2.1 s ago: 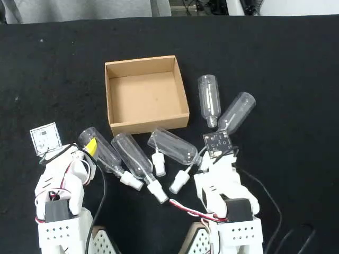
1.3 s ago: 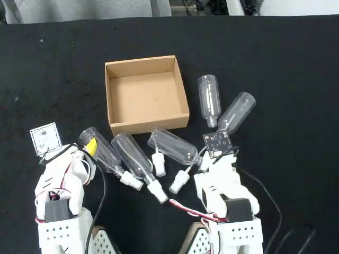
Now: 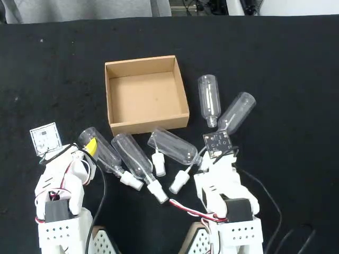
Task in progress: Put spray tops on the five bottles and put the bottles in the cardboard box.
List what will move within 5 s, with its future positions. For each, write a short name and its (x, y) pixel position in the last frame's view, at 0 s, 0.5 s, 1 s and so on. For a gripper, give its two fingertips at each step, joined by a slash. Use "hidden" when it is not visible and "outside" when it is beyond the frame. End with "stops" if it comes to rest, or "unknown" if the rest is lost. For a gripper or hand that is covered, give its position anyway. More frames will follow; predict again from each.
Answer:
right gripper: (215, 144)/(220, 143) (215, 144)/(220, 143) (213, 144)/(218, 143) (209, 144)/(217, 141) (220, 133)/(238, 127) (227, 118)/(251, 113) (231, 105)/(255, 101) (227, 97)/(250, 93) (219, 93)/(241, 87) (215, 91)/(237, 85) (210, 95)/(231, 90)

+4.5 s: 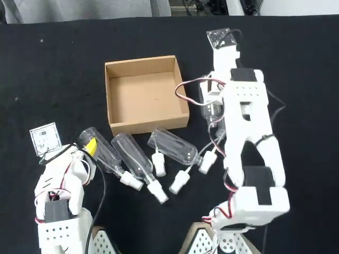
clear plastic bottle: (209, 99) (209, 99) (204, 101) (203, 101) (203, 102) (206, 103) (211, 104) (220, 108) (232, 112) (248, 119) (256, 130)
right gripper: (215, 91)/(237, 85) (210, 95)/(231, 90) (198, 103)/(219, 97) (196, 105)/(217, 98) (195, 105)/(216, 99) (198, 104)/(216, 99) (202, 103)/(221, 101) (211, 105)/(230, 106) (224, 108)/(242, 113) (240, 113)/(258, 121) (250, 123)/(266, 134)

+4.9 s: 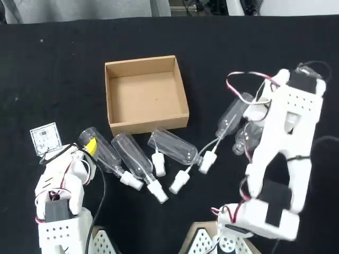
clear plastic bottle: (258, 126) (251, 144) (247, 152) (246, 155) (247, 157) (247, 158) (240, 160) stops
right gripper: (251, 120)/(268, 130) (245, 137)/(259, 149) (244, 143)/(253, 159) (245, 146)/(250, 163) (245, 148)/(250, 165) (245, 148)/(251, 167) (242, 146)/(251, 170) (242, 144)/(255, 168) (240, 146)/(260, 166) (240, 152)/(264, 164) (240, 160)/(267, 161)

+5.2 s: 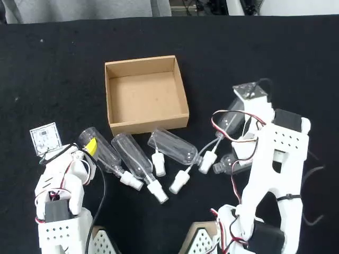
clear plastic bottle: (240, 160) (240, 160) (240, 160) (240, 160) (240, 160) (240, 160) (240, 160) (241, 160) (243, 161) (245, 167) (244, 169)
right gripper: (241, 164)/(269, 159) (247, 169)/(268, 153) (244, 173)/(257, 150) (240, 174)/(249, 149) (241, 174)/(246, 148) (242, 174)/(243, 148) (243, 173)/(241, 147) (243, 171)/(241, 149) (244, 170)/(242, 152) (241, 175)/(248, 159) (237, 175)/(249, 161)

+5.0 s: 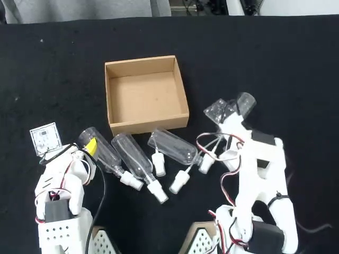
clear plastic bottle: (244, 169) (233, 166) (223, 163) (213, 160) hidden (212, 147) (211, 149) (212, 149) (211, 150) stops
left gripper: (95, 138)/(91, 141) (95, 138)/(91, 141) (95, 138)/(91, 141) (95, 138)/(91, 141) (95, 138)/(91, 141) (95, 138)/(91, 141) (95, 138)/(91, 141) (96, 139)/(92, 142) (96, 141)/(92, 143) (97, 143)/(93, 145) (87, 143)/(83, 144)
right gripper: (237, 175)/(249, 161) (226, 171)/(240, 159) (215, 167)/(231, 157) (204, 162)/(222, 155) (200, 150)/(219, 141) (201, 147)/(219, 137) (200, 149)/(218, 139) (200, 149)/(218, 139) (199, 150)/(217, 140) stops

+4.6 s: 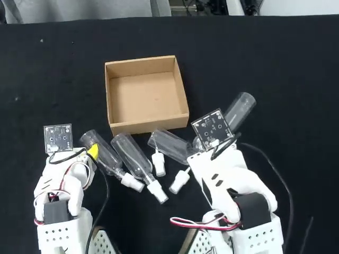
clear plastic bottle: (209, 149) (209, 149) (209, 149) (209, 149) (210, 148) (214, 144) (214, 144) (218, 143) (225, 140) stops
left gripper: (97, 144)/(93, 145) (84, 143)/(80, 144) (73, 143)/(69, 143) (71, 145)/(67, 145) (84, 153)/(80, 151) (109, 169)/(106, 166) (122, 183)/(120, 178) (133, 192)/(131, 186) (136, 197)/(136, 186) (138, 196)/(138, 183) (143, 197)/(144, 183)
right gripper: (197, 150)/(215, 139) (197, 150)/(215, 139) (197, 150)/(215, 139) (197, 150)/(215, 139) (198, 148)/(217, 138) (202, 143)/(221, 135) (202, 143)/(221, 135) (206, 140)/(226, 134) (213, 136)/(234, 132) stops

